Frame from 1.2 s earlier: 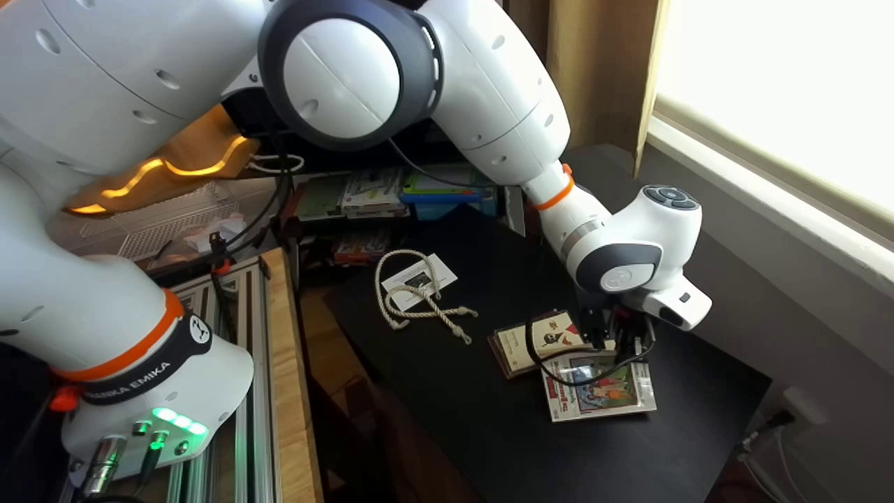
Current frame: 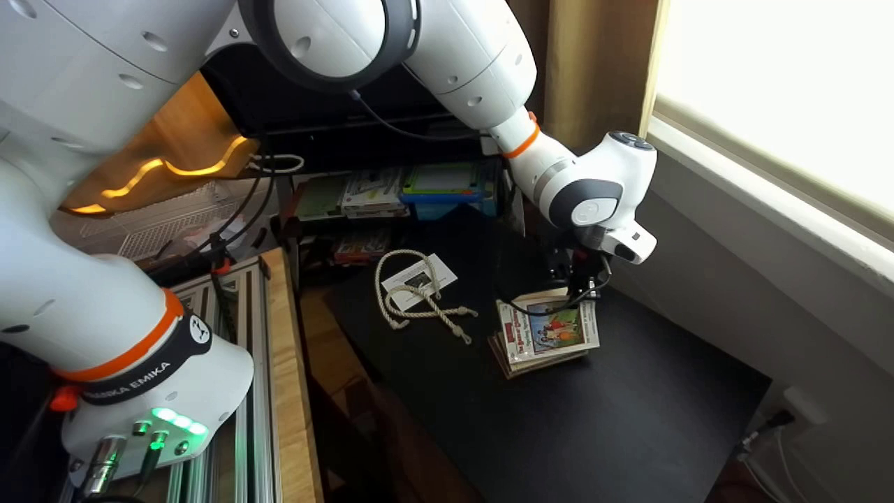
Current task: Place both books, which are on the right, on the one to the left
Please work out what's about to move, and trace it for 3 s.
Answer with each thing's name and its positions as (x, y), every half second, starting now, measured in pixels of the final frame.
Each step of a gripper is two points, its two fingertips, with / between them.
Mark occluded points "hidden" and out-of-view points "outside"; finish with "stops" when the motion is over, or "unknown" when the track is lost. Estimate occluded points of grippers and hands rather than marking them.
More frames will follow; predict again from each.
white book with colorful illustrated cover: (549, 326) (551, 336) (553, 346) (555, 356) stops
gripper: (574, 308)/(572, 303) (572, 311)/(570, 306) (572, 316)/(570, 309) (575, 320)/(566, 297) (585, 314)/(574, 284) (594, 304)/(583, 269) (580, 314)/(570, 276)

